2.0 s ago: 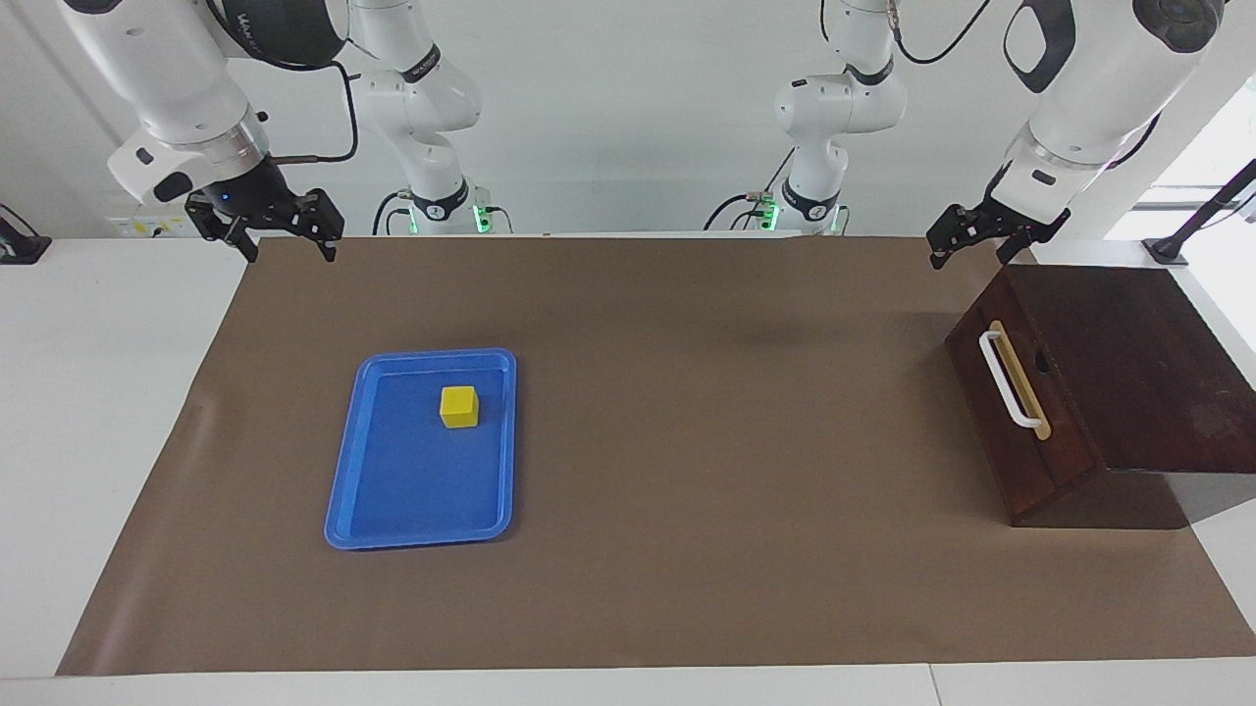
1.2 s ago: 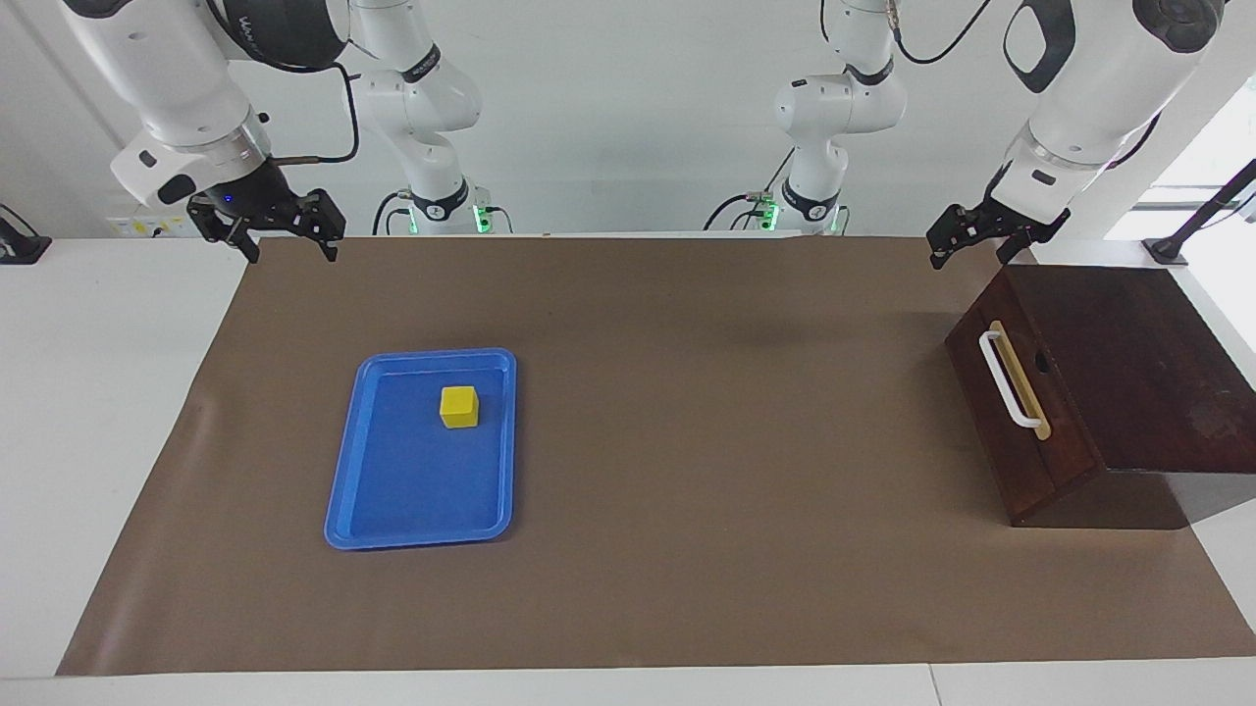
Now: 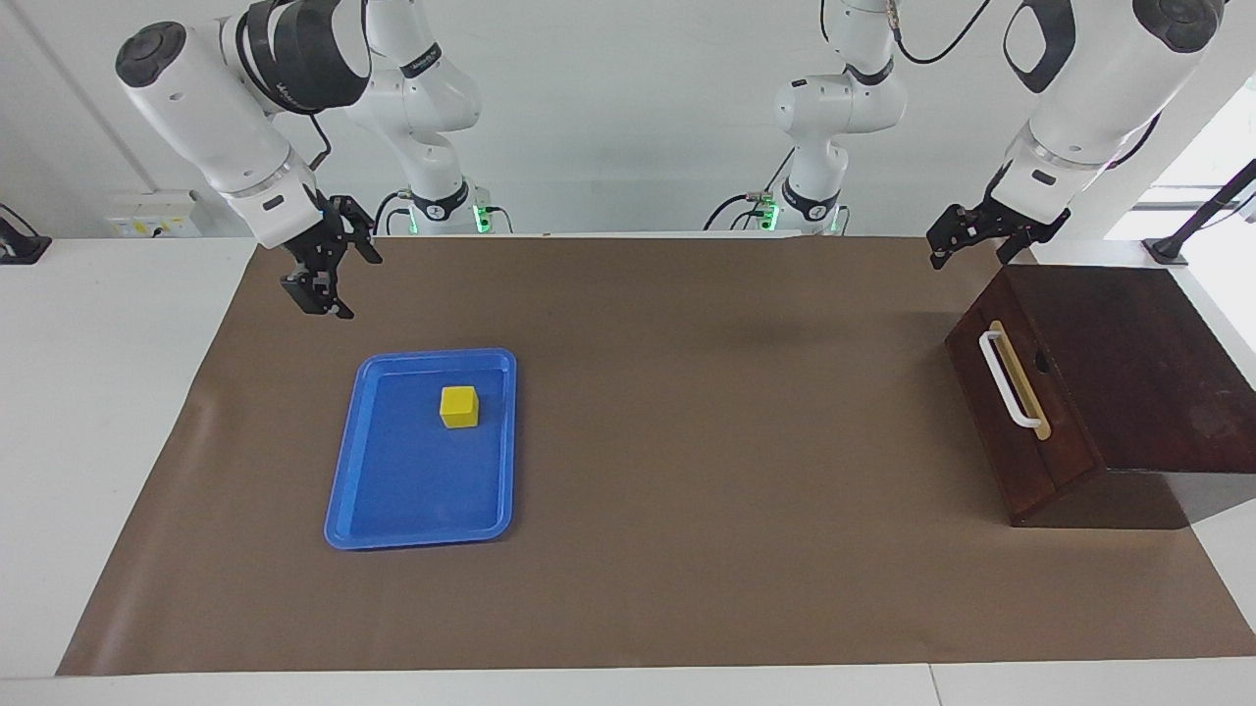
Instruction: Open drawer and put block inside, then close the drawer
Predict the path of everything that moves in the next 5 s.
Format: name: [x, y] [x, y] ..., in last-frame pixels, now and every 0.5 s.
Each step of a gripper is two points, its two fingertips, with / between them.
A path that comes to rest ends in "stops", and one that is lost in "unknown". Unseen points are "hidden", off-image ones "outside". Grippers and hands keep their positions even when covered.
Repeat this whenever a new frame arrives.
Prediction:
yellow block: [459, 406] [459, 406] [459, 406] [459, 406] [459, 406] [459, 406] [461, 401] [461, 400] [488, 370] [582, 335] [679, 314]
wooden drawer with white handle: [1070, 386] [1070, 386] [1070, 386] [1068, 386] [1049, 386] [998, 386] stops
robot's left gripper: [939, 264]/[1001, 258] [954, 283]/[1019, 276] [957, 357]/[1025, 346] [953, 400]/[1017, 392] [928, 420]/[990, 407] [862, 421]/[921, 409] [863, 415]/[922, 400] [890, 391]/[943, 365] [889, 398]/[912, 354] [861, 394]/[852, 340] [770, 367]/[760, 315]
robot's right gripper: [349, 315]/[375, 264] [403, 365]/[409, 315] [445, 402]/[444, 356] [455, 421]/[449, 377] [451, 422]/[446, 377] [450, 423]/[445, 379] [454, 418]/[450, 386] [454, 417]/[451, 390] [481, 387]/[476, 358] [573, 351]/[567, 322] [676, 327]/[670, 298]

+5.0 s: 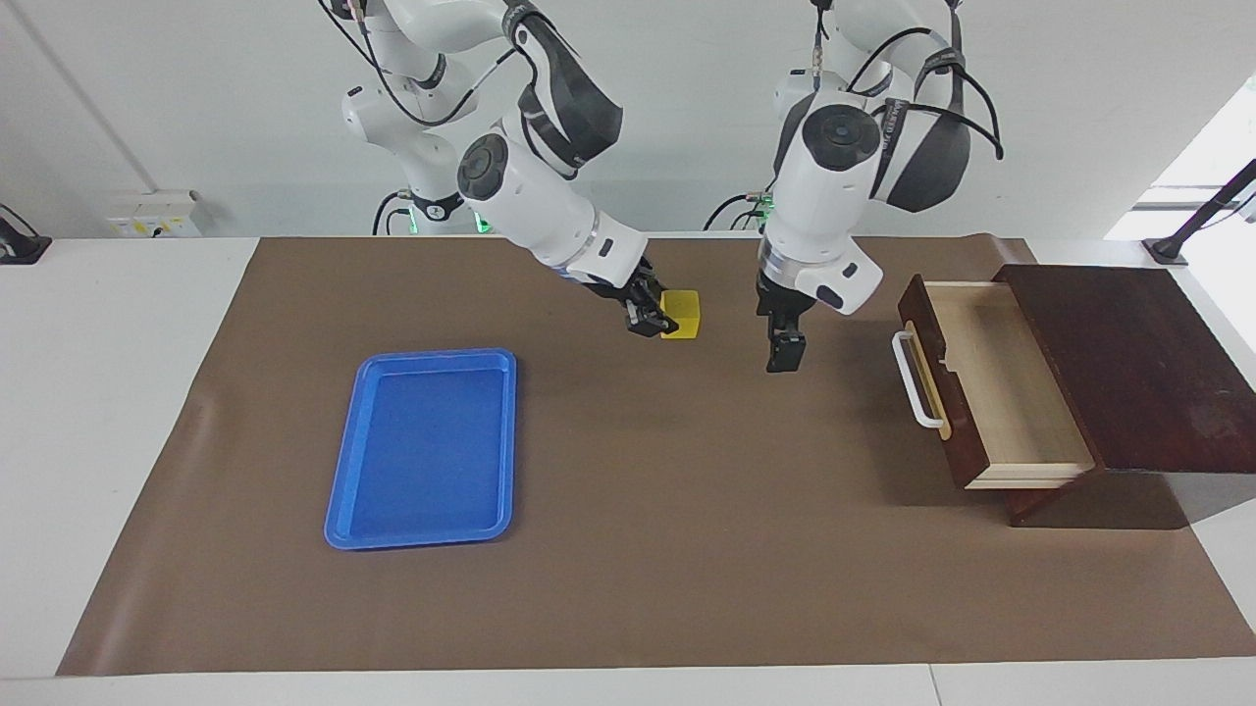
yellow block: [679, 314] [683, 314] [687, 314] [687, 314] [699, 313] [764, 309] [907, 315] [994, 335] [984, 351] stops
robot's left gripper: [782, 371]/[770, 319] [736, 349]/[727, 299] [706, 345]/[699, 297] [706, 340]/[701, 310] [706, 340]/[701, 312] [753, 342]/[745, 313] [918, 343]/[905, 313] [1036, 353]/[1019, 325] [998, 373]/[984, 346] [992, 376]/[980, 341] [971, 364]/[945, 314]
robot's right gripper: [670, 329]/[664, 300] [684, 327]/[678, 298] [685, 327]/[678, 298] [685, 328]/[679, 299] [684, 328]/[679, 300] [683, 335]/[675, 286] [678, 338]/[671, 288] [564, 361]/[578, 303] [448, 338]/[491, 284] [323, 288]/[390, 255] [249, 257]/[322, 248]

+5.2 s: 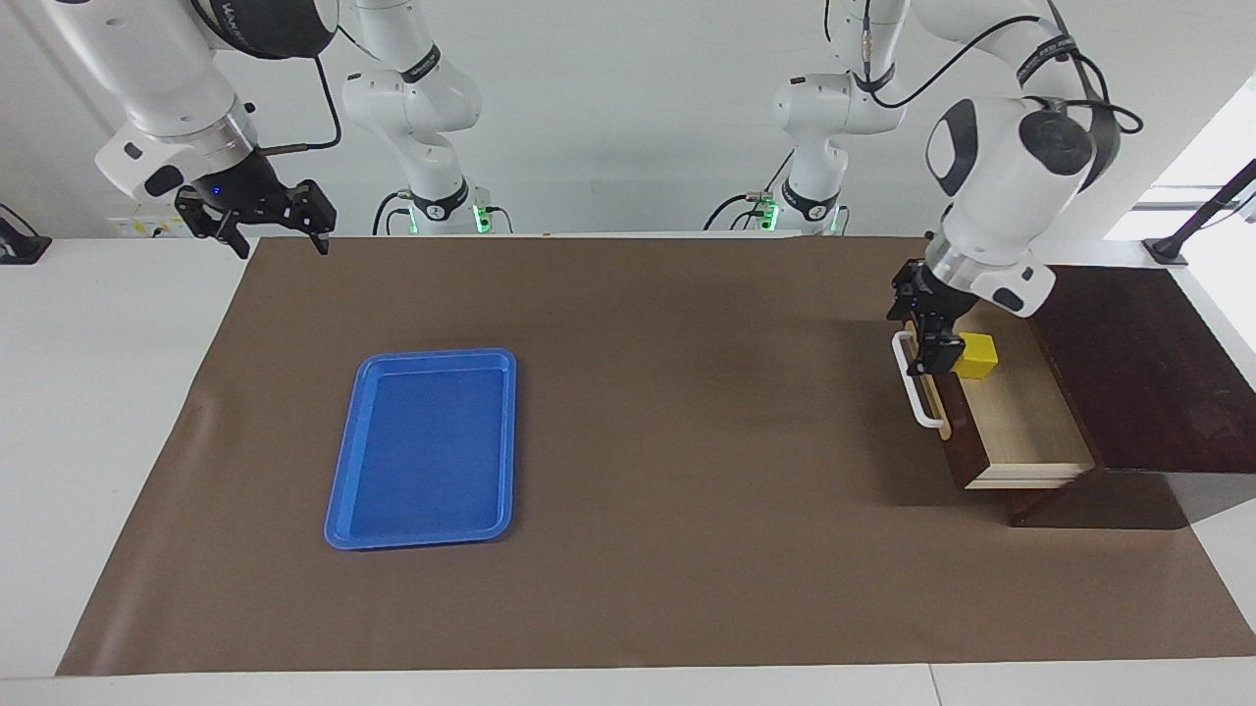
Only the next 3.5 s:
wooden drawer with white handle: [995, 386] [996, 386] [1064, 386] stops
robot's left gripper: [911, 373]/[892, 323] [946, 398]/[930, 350] [1038, 393]/[1017, 346] [1039, 383]/[1030, 335] [930, 327]/[971, 296] [917, 285]/[972, 266] [906, 277]/[966, 267] [917, 282]/[979, 274]

